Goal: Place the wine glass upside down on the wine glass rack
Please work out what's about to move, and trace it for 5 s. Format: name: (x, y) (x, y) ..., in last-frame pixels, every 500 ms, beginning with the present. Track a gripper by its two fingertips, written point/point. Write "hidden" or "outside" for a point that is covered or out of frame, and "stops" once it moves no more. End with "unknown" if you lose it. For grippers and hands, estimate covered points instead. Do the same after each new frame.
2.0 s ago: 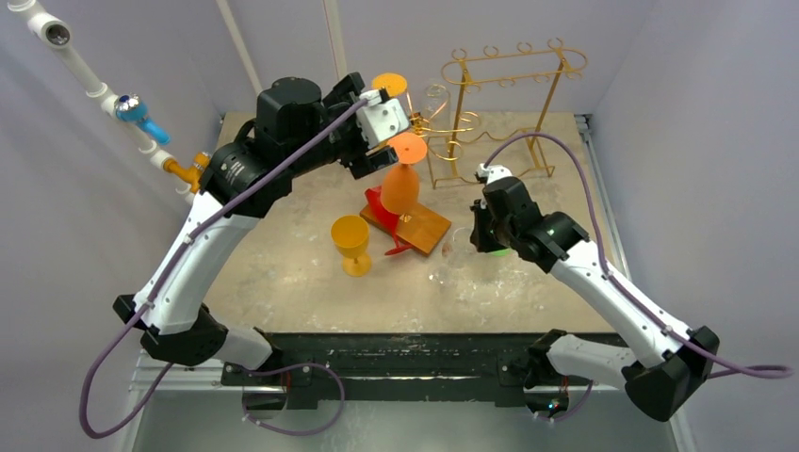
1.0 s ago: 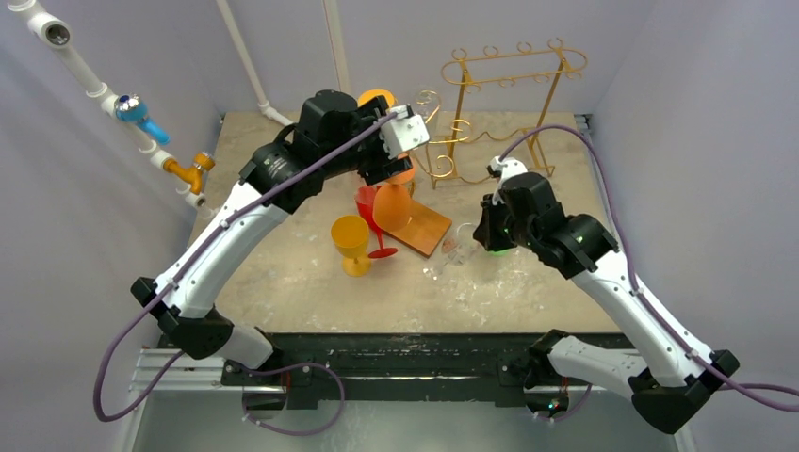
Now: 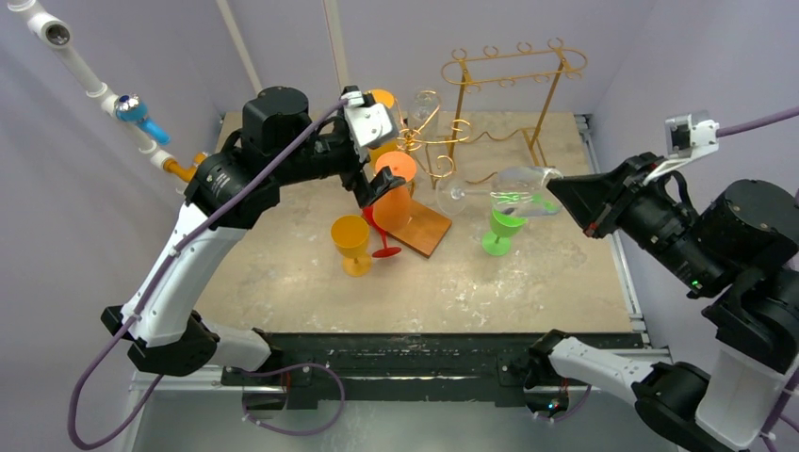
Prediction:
clear wine glass: (506, 192) (481, 167) (466, 156) (456, 150) (435, 153) (409, 164) (392, 179) (392, 167) (410, 166) (437, 170) (470, 176)
robot's left gripper: (385, 129)/(405, 180) (405, 157)/(419, 203) (414, 150)/(415, 153) (408, 135)/(413, 145) (401, 120)/(403, 124) (363, 101)/(364, 106) (358, 119)/(359, 124) (364, 111)/(365, 116) (371, 113)/(372, 118) (349, 98)/(367, 159) (333, 95)/(359, 157)
robot's right gripper: (551, 174)/(552, 174) (513, 137)/(514, 137) (505, 150)/(506, 150) (489, 147)/(490, 146) (466, 169)/(479, 159) (455, 197)/(485, 174) (424, 186)/(444, 155) (396, 205)/(408, 170) (381, 211)/(390, 187) (415, 214)/(435, 191) (453, 209)/(480, 198)

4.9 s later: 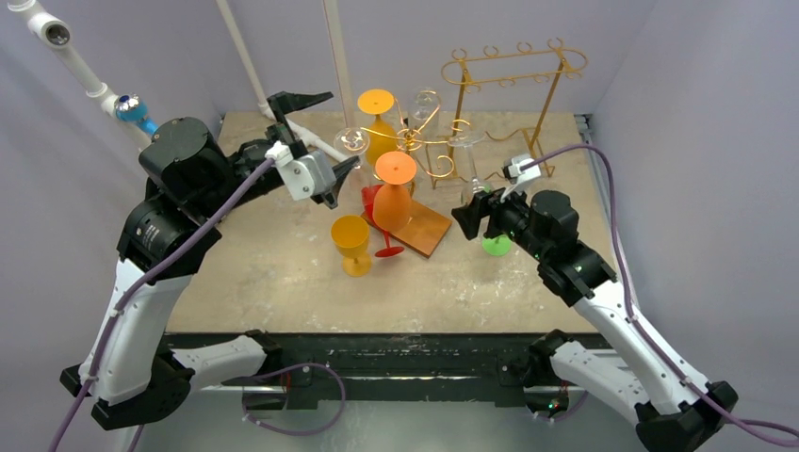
clear wine glass: (471, 176) (461, 173) (446, 174) (440, 178) (441, 186) (446, 191) (448, 194) (443, 190) stops
robot's right gripper: (453, 209)/(480, 199) (442, 197)/(469, 186) (433, 206)/(458, 194) (427, 208)/(449, 193) (425, 216)/(446, 199) (425, 218)/(446, 199) (427, 217)/(448, 200) (420, 215)/(439, 197) (424, 211)/(443, 192) (424, 212)/(443, 197) (435, 215)/(460, 196)

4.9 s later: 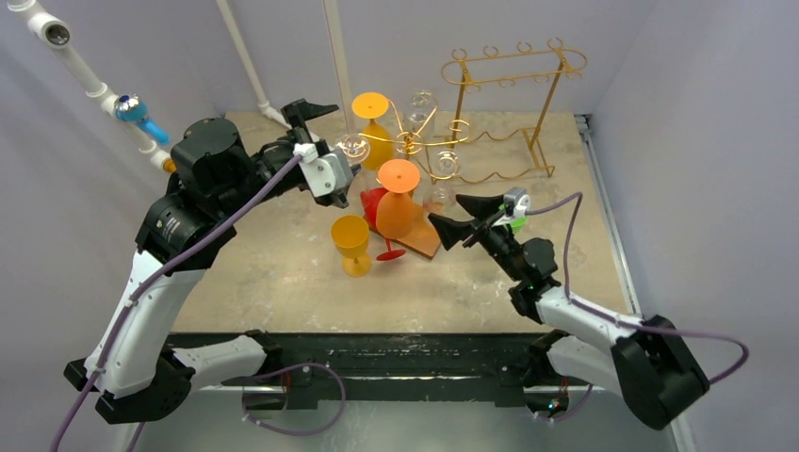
oblong gold wire rack: (504, 112) (504, 112) (504, 112) (504, 112) (506, 113) (509, 114) (530, 129) (546, 141) stops
robot's left gripper: (339, 107)/(361, 165) (341, 115)/(363, 171) (339, 119)/(360, 175) (336, 120)/(358, 176) (336, 120)/(358, 177) (335, 121)/(357, 178) (331, 124)/(353, 181) (331, 125)/(353, 181) (331, 125)/(355, 178) (339, 128)/(360, 179) (350, 131)/(368, 180)
robot's right gripper: (431, 214)/(456, 195) (454, 181)/(486, 169) (497, 91)/(535, 106) (509, 82)/(536, 102) (527, 71)/(543, 93) (529, 70)/(535, 84) (557, 87)/(557, 88) (572, 106)/(573, 137) (568, 115)/(576, 152) (531, 129)/(548, 160) (492, 115)/(507, 130)

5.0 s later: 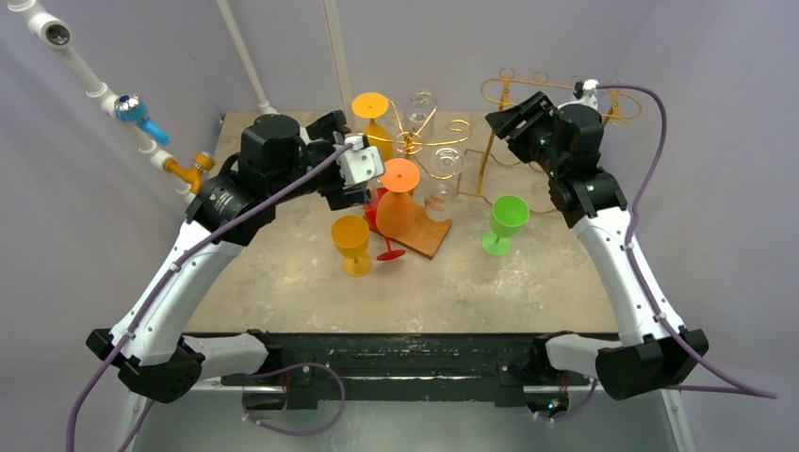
yellow goblet: (352, 243) (352, 243) (352, 243) (352, 243) (352, 243) (352, 243) (352, 243) (352, 243) (352, 243) (345, 236) (324, 215)
amber goblet: (375, 131) (375, 131) (375, 131) (387, 125) (397, 122) stops
clear stemmed glass: (421, 119) (421, 119) (421, 119) (434, 119) (445, 120) stops
robot's left gripper: (351, 132)/(368, 181) (358, 124)/(373, 172) (361, 120)/(377, 166) (365, 112)/(382, 158) (370, 108)/(387, 153) (356, 101)/(377, 150) (333, 111)/(359, 161) (341, 183)/(359, 219) (317, 203)/(338, 225) (325, 232)/(336, 243) (314, 201)/(315, 203)
robot's right gripper: (491, 115)/(504, 130) (469, 120)/(480, 130) (469, 124)/(470, 125) (480, 131)/(480, 132) (485, 136)/(485, 136) (487, 137)/(488, 138) (483, 140)/(500, 159) (509, 157)/(529, 174) (515, 170)/(535, 186) (517, 171)/(536, 186) (510, 167)/(536, 185)

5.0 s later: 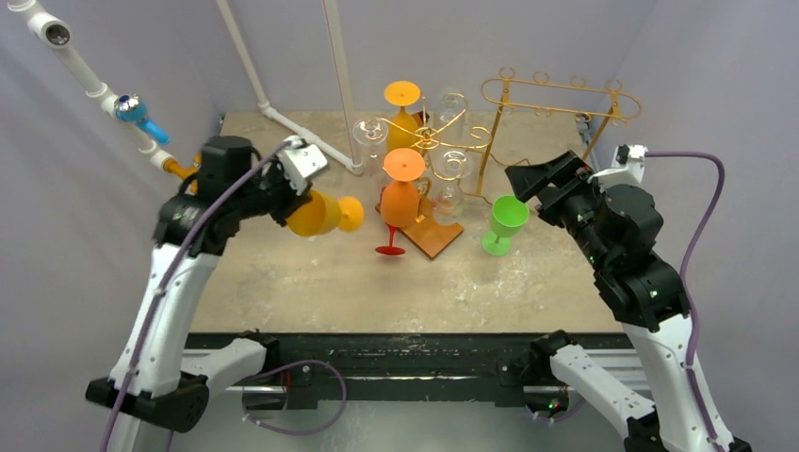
clear wine glass: (449, 190) (449, 190) (449, 190) (449, 190) (449, 190) hidden (449, 190) (428, 189) (453, 194) (462, 189) (456, 187)
yellow goblet: (322, 214) (263, 153) (270, 75) (301, 68) (296, 84) (316, 105) (418, 104) (506, 146) (512, 151) (521, 147) (503, 148)
orange goblet: (401, 190) (401, 190) (401, 190) (401, 190) (401, 190) (401, 190) (401, 190) (375, 184) (405, 190) stops
robot's left gripper: (310, 194)/(312, 196) (222, 149)/(226, 152) (226, 72)/(230, 75) (264, 63)/(268, 66) (258, 83)/(262, 85) (256, 84)/(287, 109) (271, 91)/(305, 147) (281, 97)/(312, 134) (285, 126)/(313, 158) stops
robot's right gripper: (510, 166)/(536, 184) (492, 140)/(501, 147) (451, 119)/(450, 114) (337, 118)/(341, 107) (282, 106)/(289, 95) (285, 128)/(290, 122) (378, 122)/(400, 112) (480, 167)/(513, 161) (489, 173)/(521, 169) (497, 167)/(528, 166) (483, 169)/(513, 165)

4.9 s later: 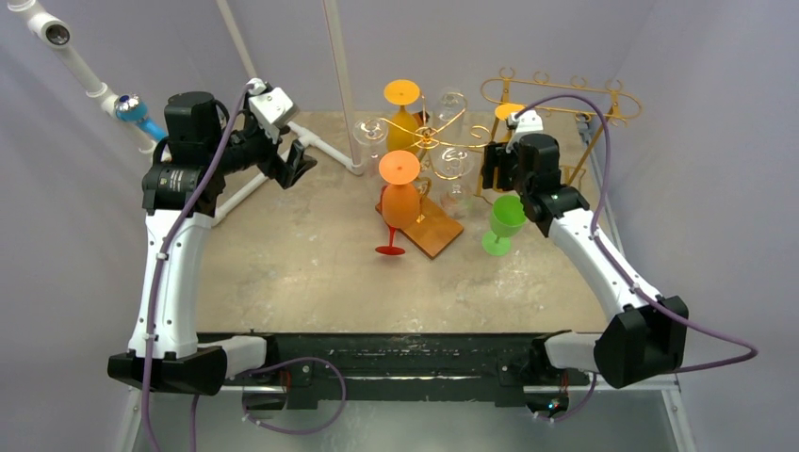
yellow goblet: (504, 147) (491, 150) (480, 152) (478, 155) (477, 158) (478, 162) (481, 163) (484, 161) (482, 159) stops
robot's left gripper: (290, 128)/(317, 160) (293, 129)/(318, 160) (293, 125)/(318, 158) (294, 124)/(319, 156) (294, 123)/(319, 154) (294, 123)/(319, 154) (294, 123)/(318, 153) (294, 122)/(318, 153) (298, 121)/(322, 153) (304, 138)/(327, 167) (322, 221)/(335, 254)
robot's right gripper: (485, 169)/(514, 165) (473, 171)/(500, 162) (462, 175)/(487, 161) (459, 178)/(482, 161) (459, 181)/(483, 163) (460, 183)/(483, 166) (465, 182)/(490, 167) (466, 182)/(492, 169) (463, 184)/(495, 169) (484, 174)/(522, 168) (506, 181)/(544, 187)

